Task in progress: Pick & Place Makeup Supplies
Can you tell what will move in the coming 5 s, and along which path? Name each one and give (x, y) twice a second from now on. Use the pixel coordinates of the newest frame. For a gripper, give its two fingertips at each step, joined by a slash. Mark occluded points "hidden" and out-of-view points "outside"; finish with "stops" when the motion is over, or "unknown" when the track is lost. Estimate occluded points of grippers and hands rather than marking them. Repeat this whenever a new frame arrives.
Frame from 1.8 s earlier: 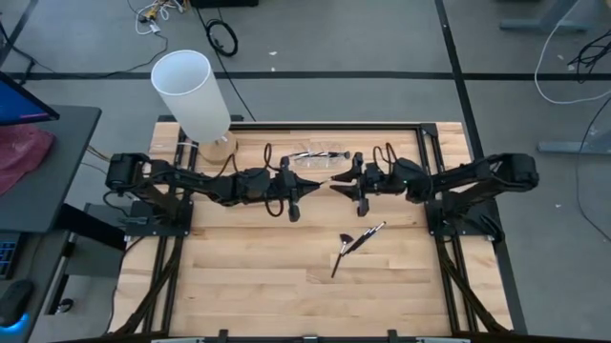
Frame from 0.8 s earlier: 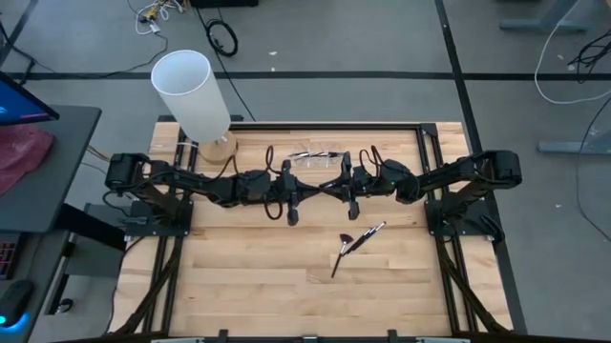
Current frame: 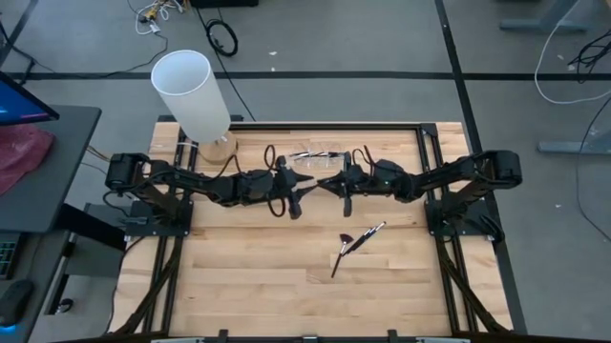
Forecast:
small black makeup brush: (316, 182) (316, 147) (319, 151) stops
fan makeup brush: (340, 255) (340, 255) (340, 255) (340, 255) (340, 255) (340, 255) (340, 255) (340, 255) (339, 255) (332, 252) (321, 248)
slim black makeup brush: (361, 240) (361, 240) (361, 240) (361, 240) (361, 240) (361, 240) (361, 240) (361, 240) (360, 240) (354, 237) (346, 232)
thin silver-tipped makeup brush: (357, 242) (357, 242) (357, 242) (357, 242) (357, 242) (357, 242) (357, 242) (357, 242) (356, 241) (352, 238) (346, 232)
long silver-tipped makeup brush: (368, 236) (368, 236) (368, 236) (368, 236) (368, 236) (368, 236) (368, 236) (368, 236) (366, 236) (360, 234) (353, 231)
robot's left gripper: (314, 179)/(316, 187) (309, 169)/(314, 179) (309, 171)/(314, 179) (309, 171)/(314, 180) (309, 171)/(314, 180) (309, 171)/(314, 180) (310, 172)/(315, 180) (309, 171)/(314, 179) (309, 171)/(314, 179) (309, 171)/(314, 179) (312, 200)/(314, 208)
robot's right gripper: (318, 184)/(318, 184) (317, 147)/(317, 146) (325, 148)/(325, 148) (320, 150)/(322, 146) (331, 182)/(332, 175) (356, 230)/(354, 224) (365, 243)/(362, 236) (364, 232)/(363, 225) (365, 240)/(363, 230) (361, 239)/(360, 235) (355, 234)/(354, 233)

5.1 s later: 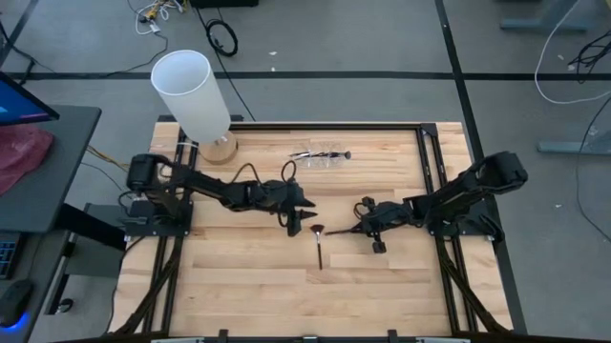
robot's left gripper: (315, 205)/(316, 213) (331, 215)/(332, 221) (334, 217)/(334, 224) (331, 221)/(332, 227) (331, 221)/(332, 227) (331, 221)/(332, 227) (331, 221)/(332, 227) (333, 224)/(333, 231) stops

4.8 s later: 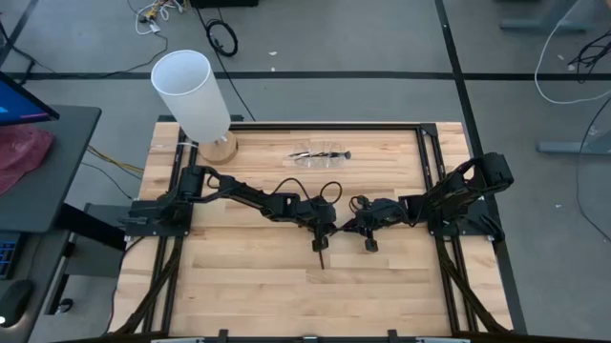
slim black makeup brush: (340, 229) (340, 228) (333, 215) (323, 199) (312, 186) (318, 196) (320, 199) (322, 201) (322, 202) (322, 181) (323, 154)
long silver-tipped makeup brush: (343, 231) (342, 232) (341, 236) (341, 243) (342, 251) stops
robot's left gripper: (335, 227)/(335, 231) (335, 229)/(335, 229) (336, 225)/(336, 226) (319, 192)/(320, 193) (303, 193)/(304, 194) (314, 199)/(314, 200) (315, 204)/(315, 205) (315, 204)/(315, 205) (315, 203)/(315, 205) (313, 195)/(315, 203) (297, 176)/(303, 187)
robot's right gripper: (344, 232)/(344, 229) (345, 232)/(345, 230) (344, 230)/(343, 223) (352, 231)/(350, 222) (351, 217)/(350, 208) (336, 206)/(336, 198) (326, 203)/(325, 195) (325, 206)/(323, 198) (324, 202)/(324, 202) (322, 203)/(322, 202) (322, 162)/(322, 162)

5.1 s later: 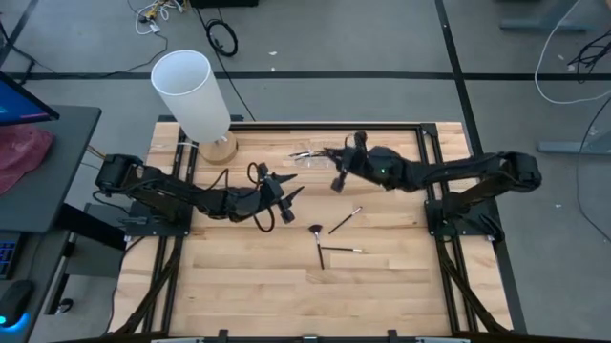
robot's left gripper: (297, 175)/(303, 186) (297, 176)/(303, 187) (297, 176)/(303, 187) (297, 176)/(303, 187) (297, 176)/(303, 187) (297, 176)/(304, 187) (297, 176)/(303, 187) (297, 175)/(304, 186) (302, 178)/(307, 189) (305, 184)/(309, 196) (309, 201)/(310, 213)
robot's right gripper: (323, 152)/(323, 152) (325, 148)/(325, 148) (323, 150)/(324, 148) (314, 165)/(315, 160) (323, 202)/(323, 193) (340, 219)/(340, 209) (349, 224)/(348, 215) (349, 230)/(346, 221) (350, 222)/(348, 214) (349, 220)/(347, 213) (347, 218)/(347, 217)

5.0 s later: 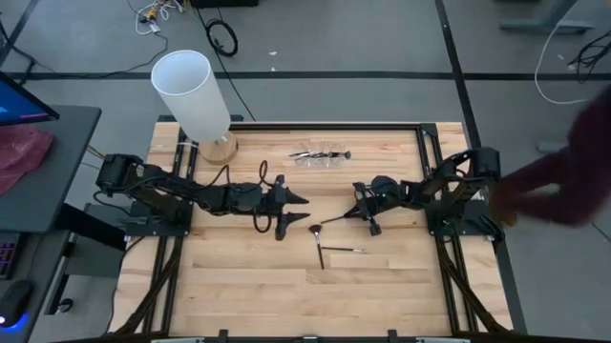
thin silver-tipped makeup brush: (341, 217) (339, 213) (337, 210) (337, 208) (336, 207) (334, 205) (326, 197) (318, 200) stops
robot's left gripper: (309, 201)/(310, 213) (319, 206)/(321, 217) (331, 202)/(333, 213) (331, 201)/(334, 211) (331, 203)/(333, 209) (329, 207)/(330, 208) (320, 207)/(320, 208) stops
robot's right gripper: (347, 218)/(347, 217) (343, 212)/(343, 211) (343, 210)/(342, 210) (340, 209)/(340, 209) (338, 208)/(338, 208) (335, 208)/(334, 204) (339, 204)/(338, 194) (351, 205)/(350, 194) (335, 202)/(335, 191) (331, 207)/(328, 196) (330, 204)/(329, 199)

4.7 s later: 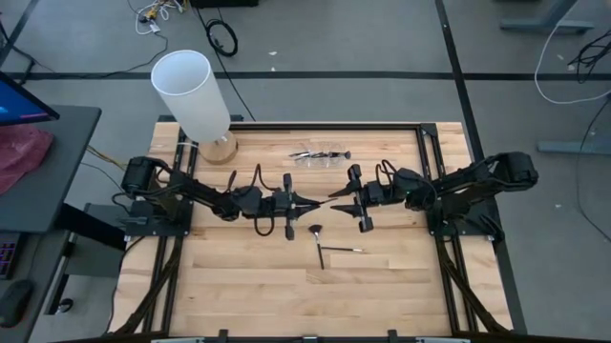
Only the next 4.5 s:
thin silver-tipped makeup brush: (319, 204) (321, 204) (320, 204) (319, 183) (315, 162) (309, 152) stops
robot's left gripper: (320, 204)/(320, 206) (320, 205)/(320, 206) (319, 201)/(320, 206) (315, 187)/(318, 198) stops
robot's right gripper: (330, 207)/(328, 197) (330, 203)/(329, 201) (329, 203)/(329, 202) (327, 180)/(327, 179) (318, 145)/(318, 144) (310, 144)/(310, 144) (309, 149)/(311, 145) (307, 161)/(309, 154) (328, 183)/(330, 176) (344, 209)/(345, 202)

